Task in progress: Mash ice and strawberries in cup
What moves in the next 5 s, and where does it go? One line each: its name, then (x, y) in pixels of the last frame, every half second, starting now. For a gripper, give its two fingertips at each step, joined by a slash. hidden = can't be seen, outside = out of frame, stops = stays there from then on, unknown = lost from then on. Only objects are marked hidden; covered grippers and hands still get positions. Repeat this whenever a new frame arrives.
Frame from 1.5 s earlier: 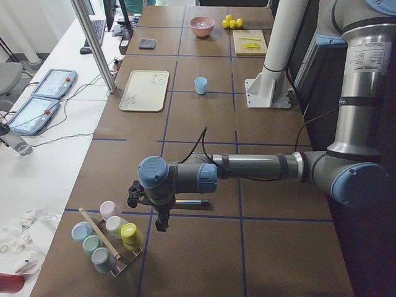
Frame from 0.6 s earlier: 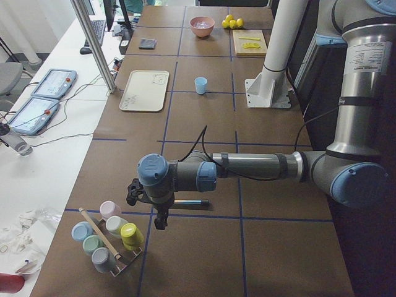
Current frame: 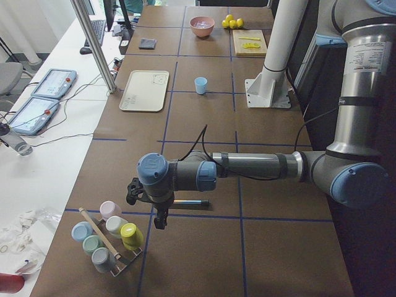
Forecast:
robot's right gripper: outside (194, 4)/outside (193, 10)/(192, 5) (195, 16)/(193, 12) (196, 20)/(194, 15) (197, 22)/(195, 18) (198, 24)/(196, 20) stops

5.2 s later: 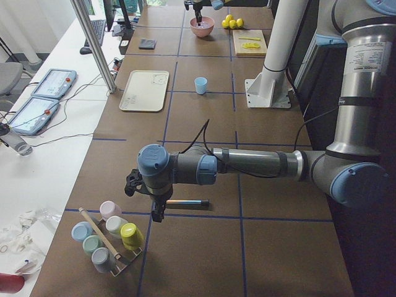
clear ice cube: (199, 25) (198, 22) (196, 21) (192, 26) (189, 33) (193, 49) (198, 65) (200, 76) hidden hidden hidden
robot's right gripper: (198, 26)/(196, 22) (197, 25)/(196, 23) (194, 16)/(193, 15) (186, 16)/(186, 15) (191, 41)/(190, 39) (197, 63)/(197, 61) (198, 75)/(198, 73) (199, 78)/(199, 75) (199, 79)/(198, 74) (195, 73)/(194, 65) (192, 45)/(190, 38)

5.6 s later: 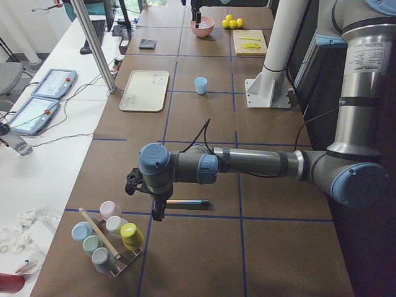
robot's right gripper: (197, 19)/(193, 13) (203, 11)/(198, 5) (204, 16)/(199, 10) (204, 19)/(199, 15) (204, 21)/(200, 17) (205, 23)/(201, 20) stops

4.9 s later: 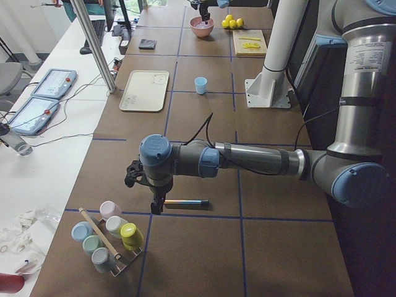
clear ice cube: (206, 25) (206, 25) (206, 24) (205, 20) (201, 13) (193, 8) (196, 32) (200, 57) (202, 73) (202, 77) hidden
robot's right gripper: (205, 24)/(202, 21) (205, 23)/(202, 21) (204, 23)/(202, 21) (203, 21)/(202, 20) (200, 12)/(199, 10) (191, 7)/(190, 6) (190, 30)/(190, 29) (198, 62)/(198, 60) (202, 74)/(202, 71) (201, 77)/(201, 75) (201, 78)/(200, 75)

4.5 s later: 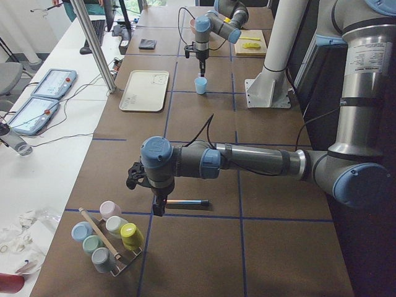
robot's left gripper: (162, 212)/(169, 189) (162, 212)/(169, 190) (162, 211)/(169, 189) (161, 203)/(168, 182) (166, 184)/(172, 165) (168, 179)/(173, 160) stops
robot's right gripper: (201, 77)/(201, 75) (201, 78)/(200, 75) (200, 78)/(199, 71) (193, 57)/(193, 50) (191, 30)/(189, 23) (195, 13)/(192, 7) (198, 17)/(194, 12) (200, 21)/(196, 16) (201, 23)/(198, 19) (202, 25)/(199, 22) (203, 25)/(200, 22)

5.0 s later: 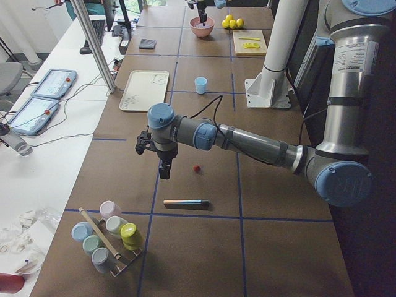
clear ice cube: (204, 27) (204, 27) (204, 27) (204, 27) (203, 25) (202, 27) (199, 39) (196, 51) (198, 64) (202, 76) (202, 78)
robot's right gripper: (203, 25)/(200, 22) (203, 26)/(201, 24) (203, 27)/(201, 24) (203, 26)/(202, 25) (202, 26)/(201, 24) (200, 21)/(199, 19) (191, 20)/(191, 18) (194, 50)/(194, 49) (199, 70)/(199, 68) (200, 77)/(200, 75) (200, 78)/(200, 76)

